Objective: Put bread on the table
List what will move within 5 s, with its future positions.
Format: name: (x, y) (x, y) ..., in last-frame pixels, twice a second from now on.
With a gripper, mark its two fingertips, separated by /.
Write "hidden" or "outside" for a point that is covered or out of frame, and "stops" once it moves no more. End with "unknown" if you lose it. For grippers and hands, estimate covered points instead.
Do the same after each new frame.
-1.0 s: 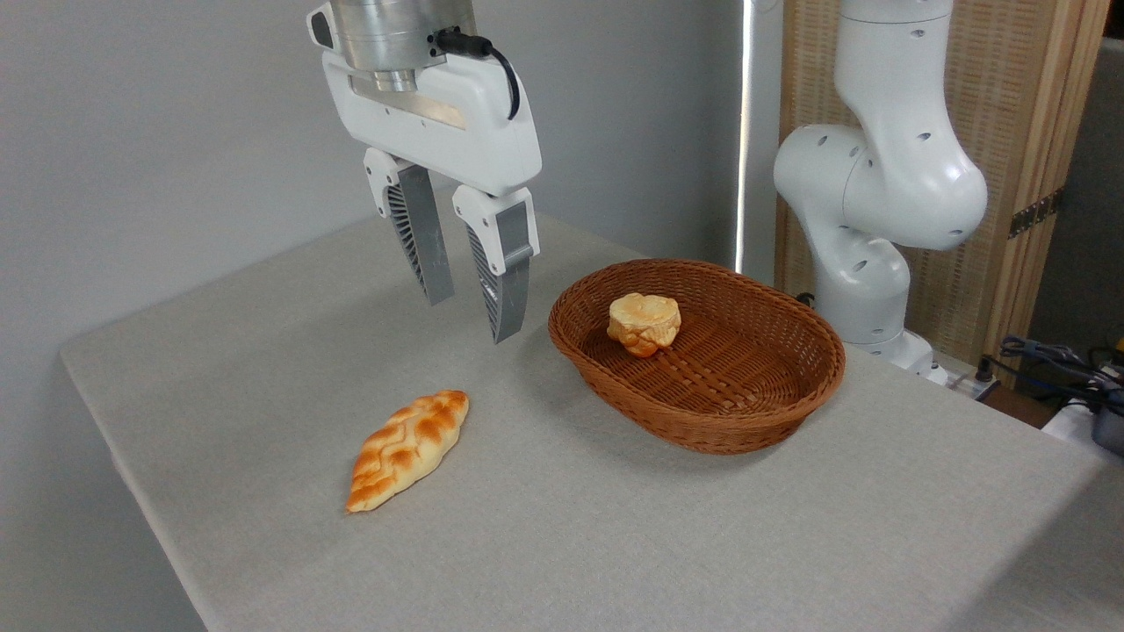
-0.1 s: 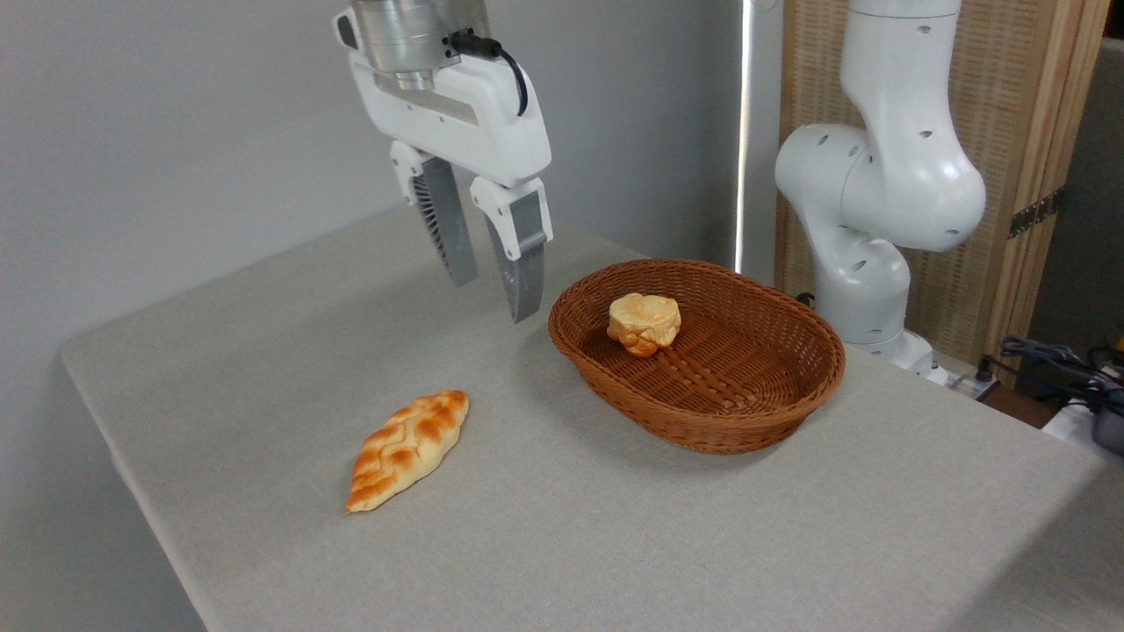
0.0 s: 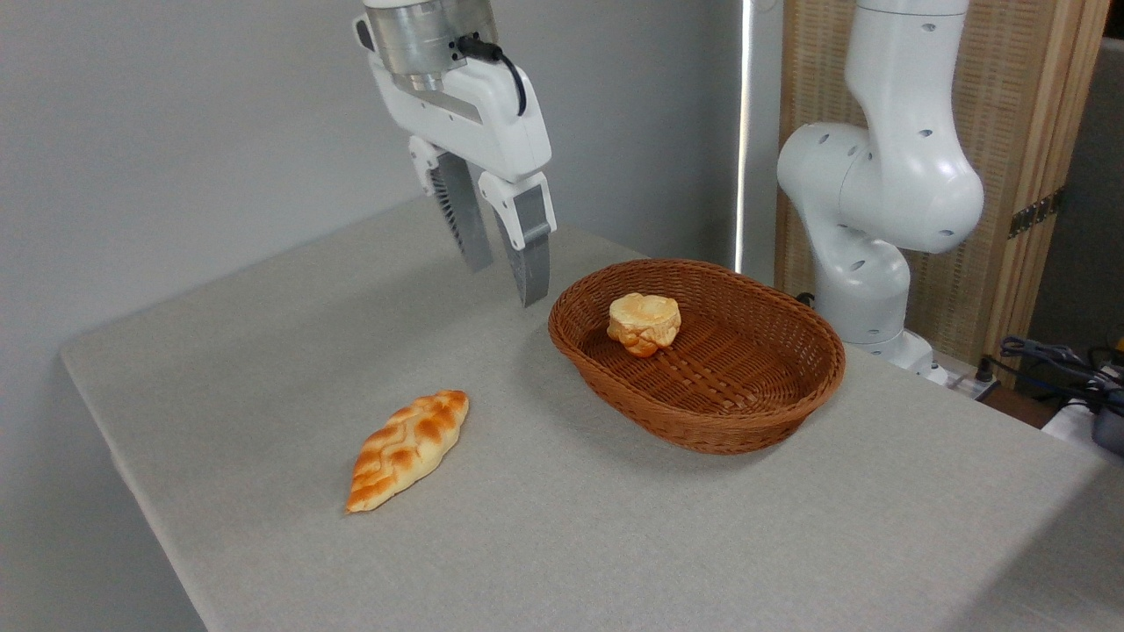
round knotted bread roll: (645, 325) (645, 325) (645, 325) (645, 325) (646, 326) (647, 326) (649, 325) (621, 302) (561, 278) (467, 310) (446, 387)
white two-finger gripper: (479, 269)/(532, 304) (547, 281)/(582, 312) (614, 294)/(633, 320) (630, 302)/(646, 327) (634, 308)/(650, 334) (638, 313)/(652, 337) (643, 318)/(653, 336) (616, 296)/(626, 312) (555, 270)/(569, 288) (458, 298)/(481, 325) (432, 336)/(460, 373)

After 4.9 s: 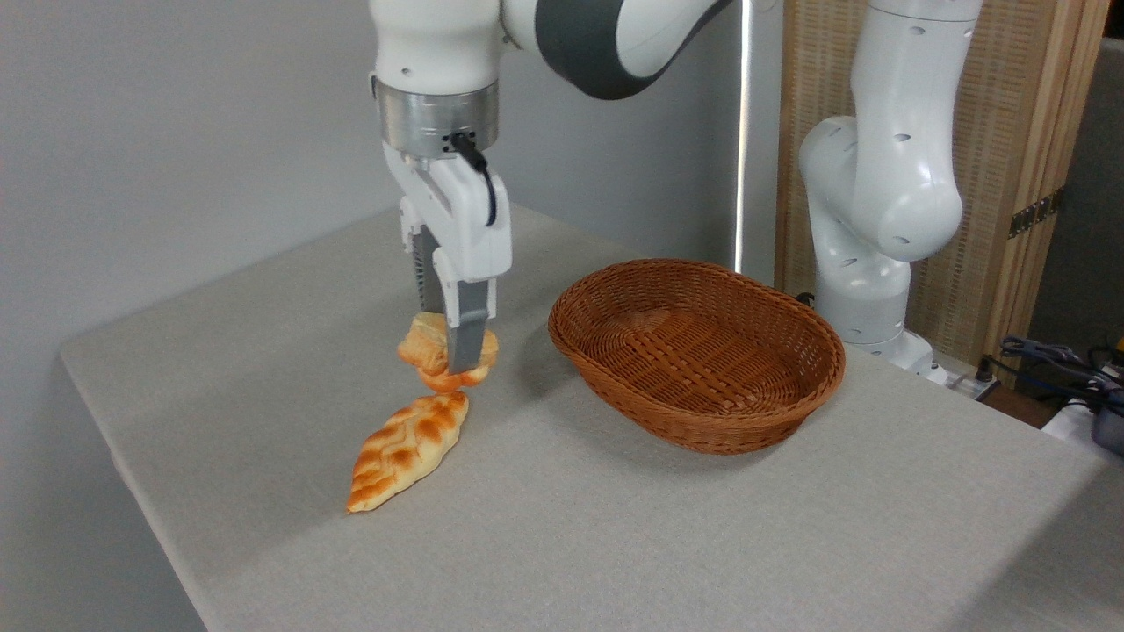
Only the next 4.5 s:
round knotted bread roll: (448, 351) (440, 531) (455, 586) (481, 588) (497, 581) stops
white two-finger gripper: (437, 337)/(464, 370) (412, 333)/(446, 384) (412, 330)/(450, 387) (423, 328)/(464, 386) (407, 305)/(460, 362) (439, 290)/(490, 330) (437, 298)/(493, 335) (429, 299)/(487, 334) stops

